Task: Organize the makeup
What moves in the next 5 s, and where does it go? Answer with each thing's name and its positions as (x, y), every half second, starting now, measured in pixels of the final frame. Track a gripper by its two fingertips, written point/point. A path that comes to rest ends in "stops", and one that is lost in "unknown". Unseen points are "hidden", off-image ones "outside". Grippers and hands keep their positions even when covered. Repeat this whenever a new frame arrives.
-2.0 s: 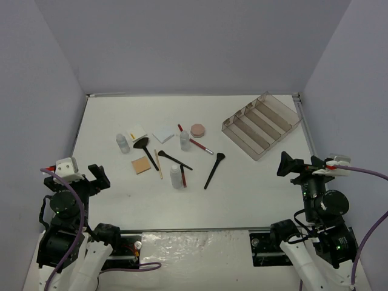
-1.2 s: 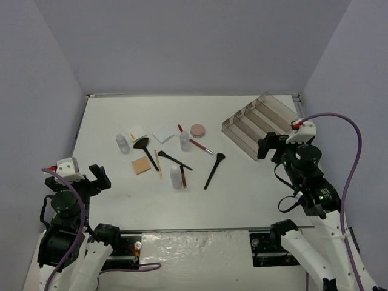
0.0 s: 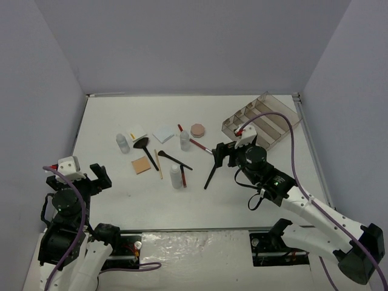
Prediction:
tall white bottle: (176, 176) (176, 176) (176, 176) (176, 176) (176, 163) hidden (271, 94) (272, 92) (270, 95) stops
robot's right gripper: (214, 150)/(235, 143) (184, 173)/(200, 159) (171, 178)/(184, 163) (171, 175)/(176, 169) (183, 136)/(190, 130) (267, 82)/(275, 82) (273, 83)/(280, 83) (269, 87)/(276, 88) (267, 94)/(273, 95) (260, 100)/(277, 100) (260, 81)/(283, 80)

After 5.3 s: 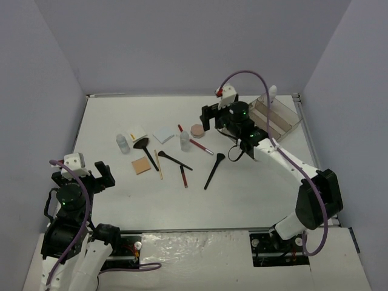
small clear bottle: (185, 141) (185, 141) (185, 141) (185, 141) hidden (283, 100) (284, 104) (281, 107) (280, 107) (280, 107) hidden
robot's right gripper: (203, 116)/(222, 109) (180, 140)/(194, 132) (178, 138)/(188, 132) (179, 138)/(185, 135) (189, 126)/(195, 123) (281, 93)/(289, 95) (286, 99)/(292, 100) (279, 105)/(285, 105) (277, 105)/(283, 105) (272, 107)/(286, 106) (264, 85)/(282, 85)

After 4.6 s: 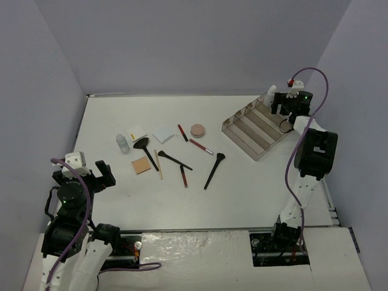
small clear bottle: (122, 143) (122, 143) (122, 143) hidden hidden hidden hidden hidden (149, 137) (168, 154) (173, 158)
robot's left gripper: (83, 169)/(108, 163) (83, 169)/(108, 163) (103, 155)/(125, 149) (112, 153)/(131, 146) (115, 142)/(130, 134) (116, 146)/(131, 137) (117, 148)/(128, 142) (121, 145)/(127, 142) (142, 131)/(149, 132) (168, 153)/(172, 158) (174, 157)/(177, 164)
robot's right gripper: (272, 107)/(287, 106) (256, 85)/(275, 83) (237, 120)/(257, 115) (234, 133)/(253, 126) (232, 135)/(251, 127) (231, 138)/(249, 128) (229, 140)/(247, 129) (228, 141)/(245, 130) (218, 140)/(232, 126) (190, 144)/(198, 128) (170, 155)/(174, 142)

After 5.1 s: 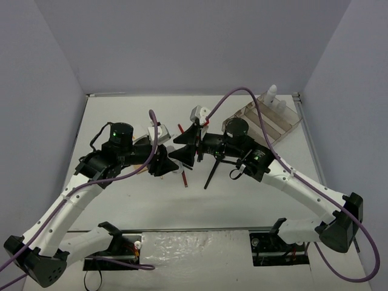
small clear bottle: (174, 159) (174, 160) (206, 144) (265, 112) (282, 107) (290, 109) (290, 112) hidden hidden (289, 113) (289, 113)
robot's left gripper: (175, 159)/(178, 166) (176, 160)/(178, 167) (166, 146)/(178, 164) (118, 149)/(142, 156) (92, 156)/(117, 153) (91, 156)/(116, 153) (91, 156)/(116, 153) (90, 156)/(115, 153) (91, 156)/(117, 153) stops
robot's right gripper: (169, 154)/(173, 143) (167, 154)/(168, 150) (179, 145)/(182, 141) (261, 105)/(266, 105) (295, 103)/(300, 104) (299, 99)/(303, 100) (291, 106)/(295, 107) (287, 99)/(303, 103) (252, 93)/(274, 97) (210, 155)/(229, 156) (213, 164)/(219, 165)

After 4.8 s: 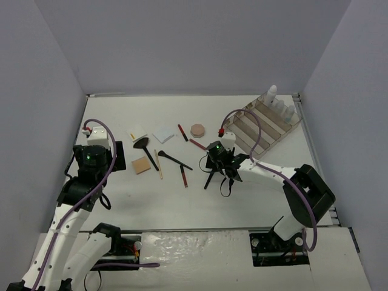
black powder brush: (214, 170) (214, 170) (222, 157) (250, 125) (270, 114) (269, 121) (267, 125) stops
slim black makeup brush: (175, 160) (175, 160) (175, 160) (175, 160) (175, 160) (175, 160) (175, 160) (175, 160) (175, 160) (174, 160) (182, 151)
red lip gloss with black cap: (184, 176) (184, 176) (184, 176) (184, 176) (184, 176) (184, 176) (184, 176) (184, 176) (184, 176) (183, 177) (175, 182)
robot's right gripper: (212, 162)/(221, 163) (214, 166)/(217, 166) (220, 159)/(221, 159) (255, 114)/(256, 113) (269, 112)/(270, 111) (269, 118)/(270, 117) (261, 111)/(273, 103) (185, 118)/(199, 107) (168, 162)/(176, 154) (170, 162)/(173, 159) (178, 152)/(178, 152)

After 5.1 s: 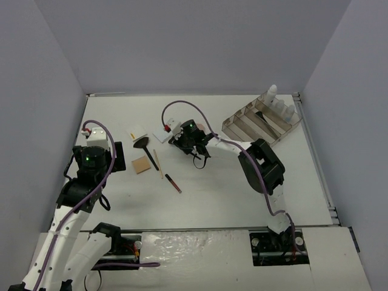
slim black makeup brush: (184, 149) (258, 108) (270, 112) (269, 119) stops
black fan brush: (147, 153) (147, 153) (147, 153) (147, 153) (147, 153) (147, 153) (147, 153) (148, 153) (177, 140) (248, 116) (268, 117)
red lip gloss with black cap: (173, 183) (171, 185) (173, 183) (176, 182) (177, 181) (177, 181) (178, 181) (180, 181) (188, 180) (196, 182) (204, 182)
thin tan makeup pencil: (158, 164) (158, 164) (158, 164) (158, 164) (158, 164) (158, 164) (158, 164) hidden hidden (175, 156) (175, 156)
robot's right gripper: (182, 147)/(183, 147) (259, 97)/(260, 97) (267, 110)/(268, 109) (260, 115)/(269, 108) (187, 105)/(202, 95) (149, 157)/(157, 150) (147, 152)/(152, 149) (148, 152)/(149, 151) (157, 122)/(158, 120) (260, 102)/(262, 101) (266, 114)/(267, 113)

